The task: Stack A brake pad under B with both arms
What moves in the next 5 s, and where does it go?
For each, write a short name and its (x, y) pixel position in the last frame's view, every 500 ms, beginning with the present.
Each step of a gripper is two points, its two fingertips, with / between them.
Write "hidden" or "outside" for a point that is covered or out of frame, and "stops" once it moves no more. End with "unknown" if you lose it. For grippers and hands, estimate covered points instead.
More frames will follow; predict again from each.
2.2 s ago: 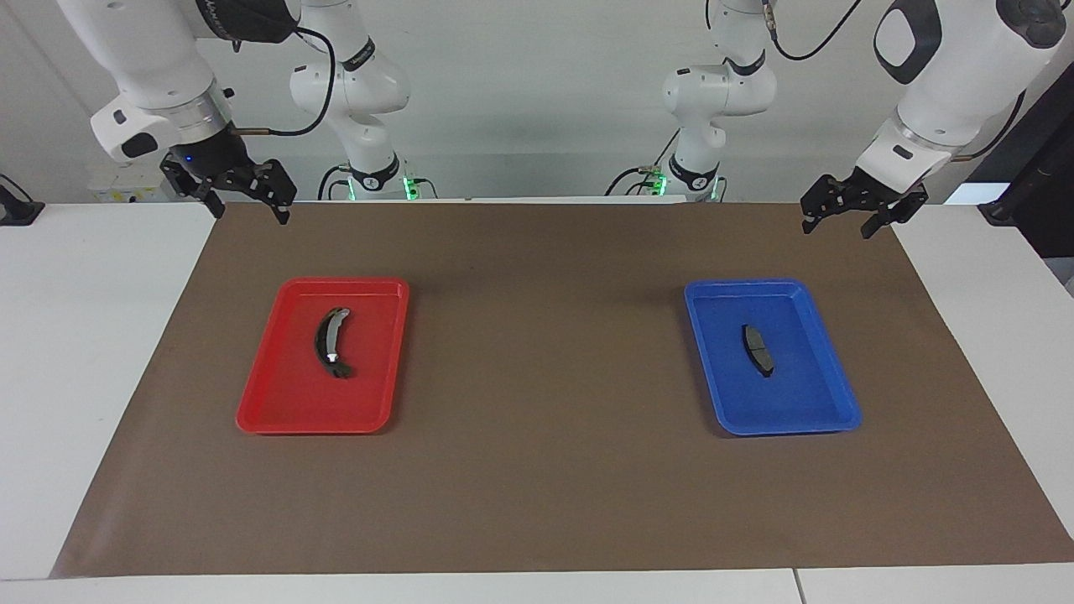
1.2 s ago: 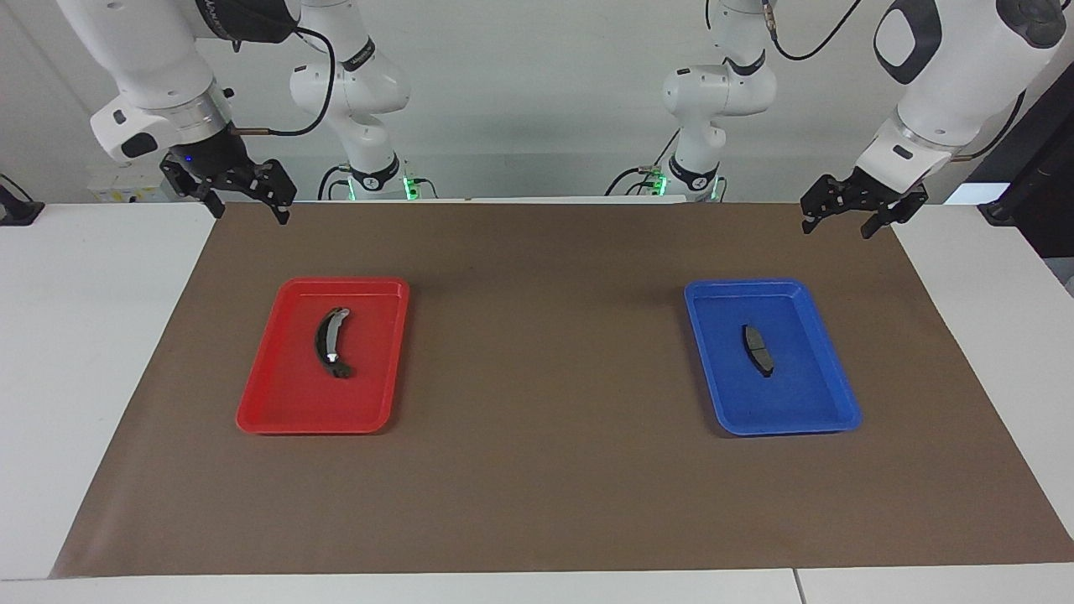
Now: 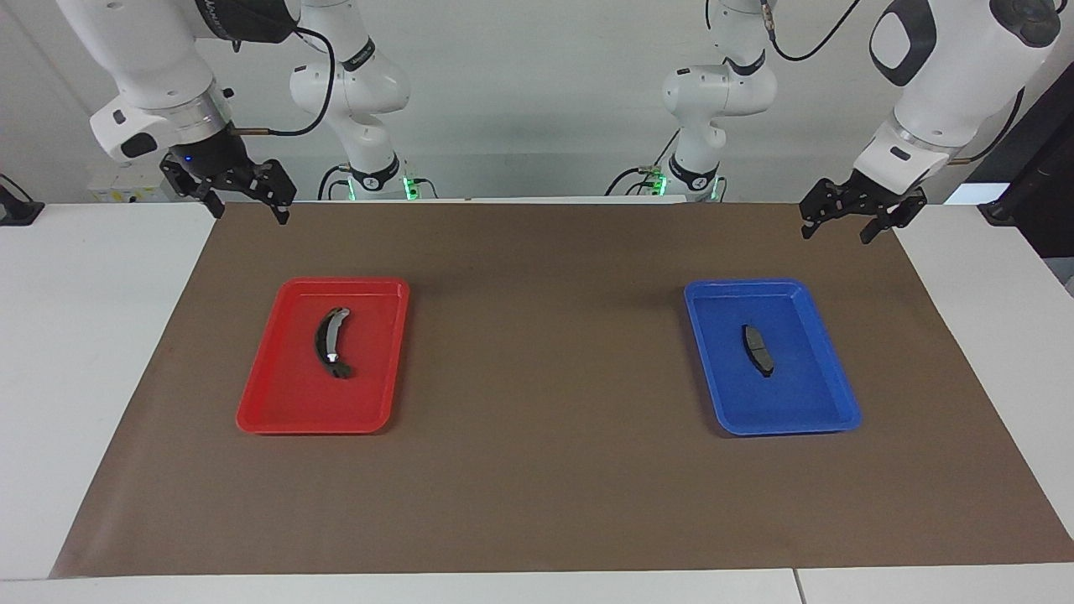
small dark flat brake pad: (759, 349) (759, 349) (759, 349) (759, 349) (757, 346) (714, 333) (634, 317) (565, 336) (561, 357) stops
curved black and grey brake shoe: (332, 342) (332, 342) (332, 342) (332, 342) (332, 342) (332, 342) (332, 342) (332, 342) (332, 339) (368, 336) (449, 341)
robot's left gripper: (812, 234)/(867, 238) (784, 288)/(834, 291) (758, 338)/(800, 338) (748, 345)/(788, 343) (748, 346)/(766, 345) (752, 325)/(772, 325) (617, 305)/(637, 306) (554, 332)/(572, 333) (545, 349)/(570, 350) (579, 310)/(626, 310) (707, 293)/(756, 299)
robot's right gripper: (220, 212)/(280, 218) (220, 214)/(280, 220) (237, 249)/(294, 252) (278, 319)/(328, 316) (295, 341)/(342, 336) (302, 352)/(346, 347) (304, 351)/(347, 343) (317, 350)/(339, 345) (316, 346)/(337, 342) (350, 335)/(372, 335) (433, 338)/(456, 338)

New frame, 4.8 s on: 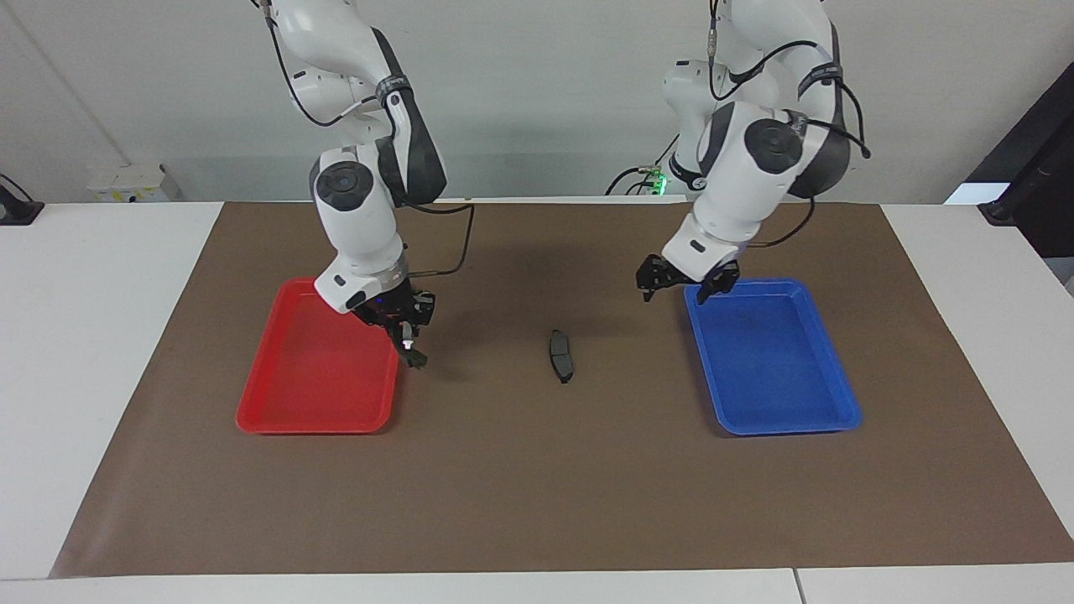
curved black and grey brake shoe: (404, 334) (496, 349) (541, 352) (556, 349) stops
robot's left gripper: (649, 297)/(698, 299) (739, 270)/(790, 275) (774, 227)/(829, 231) (790, 234)/(846, 238) (806, 233)/(861, 235) (805, 233)/(860, 235) (809, 234)/(863, 235) (817, 235)/(871, 236) (815, 235)/(870, 236) (818, 235)/(873, 236) (826, 242)/(882, 242)
robot's right gripper: (393, 334)/(415, 334) (481, 350)/(503, 349) (522, 359)/(543, 356) (536, 355)/(556, 352) (538, 360)/(559, 356) (539, 360)/(559, 357) (534, 362)/(563, 357) (521, 357)/(566, 350) (403, 343)/(458, 346) (282, 284)/(340, 295) (222, 212)/(280, 223)

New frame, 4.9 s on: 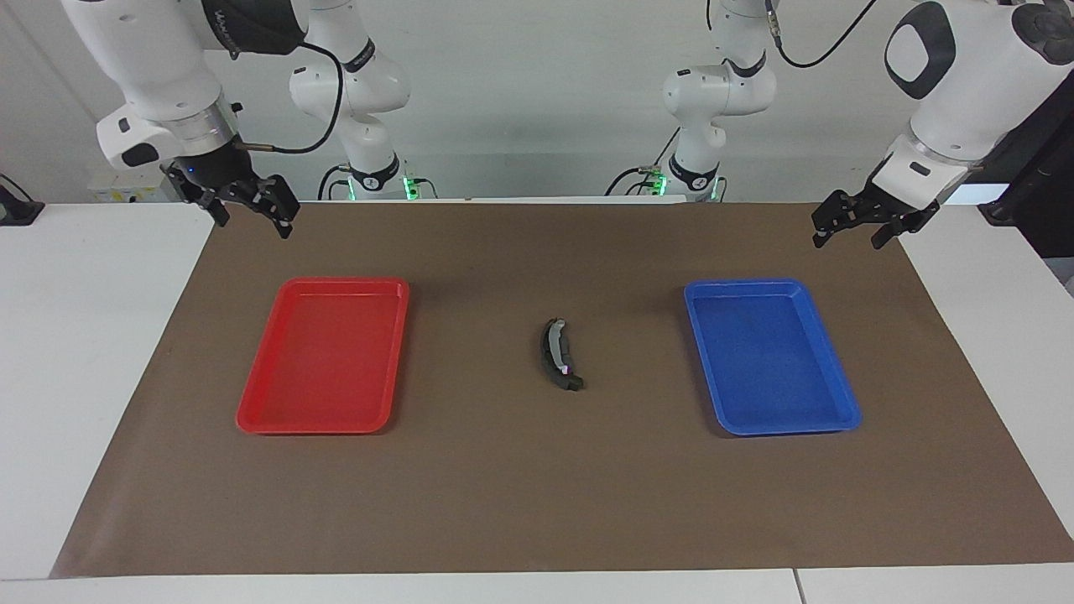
robot's right gripper: (225, 224)/(283, 234) (207, 206)/(265, 216) (212, 210)/(271, 219) stops

